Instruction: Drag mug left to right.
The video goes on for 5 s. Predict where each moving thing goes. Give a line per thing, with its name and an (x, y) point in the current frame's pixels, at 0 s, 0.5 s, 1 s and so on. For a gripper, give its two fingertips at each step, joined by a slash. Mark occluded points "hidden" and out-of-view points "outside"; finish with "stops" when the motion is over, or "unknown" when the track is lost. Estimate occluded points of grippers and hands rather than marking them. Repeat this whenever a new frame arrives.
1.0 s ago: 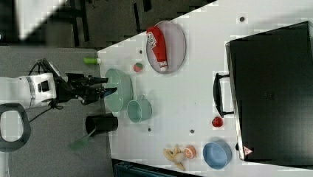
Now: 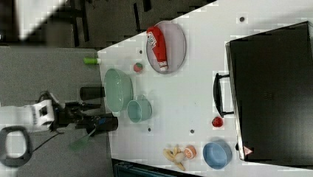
green mug: (139, 110) (139, 110) (139, 110) (140, 110) (141, 112) (143, 113) (150, 112) (160, 109) (168, 109) (177, 109) (183, 108)
black robot gripper: (101, 106)/(112, 120) (123, 122)/(131, 124) (138, 120)/(145, 121) (151, 118)/(157, 118) (152, 117)/(155, 117) (153, 115)/(155, 115) (160, 110)/(162, 110) (170, 107)/(172, 106) (179, 107)/(181, 107) (189, 108)/(191, 108) (192, 107)/(196, 107)

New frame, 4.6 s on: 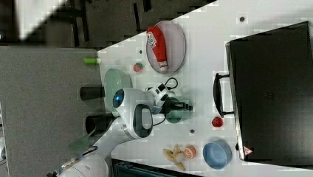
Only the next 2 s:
green mug: (179, 109) (184, 108) (189, 108) (193, 108) (193, 108)
black robot gripper: (190, 108)/(192, 108) (192, 107)/(196, 107) (195, 106)/(201, 106) (189, 103)/(197, 104) (126, 83)/(143, 97)

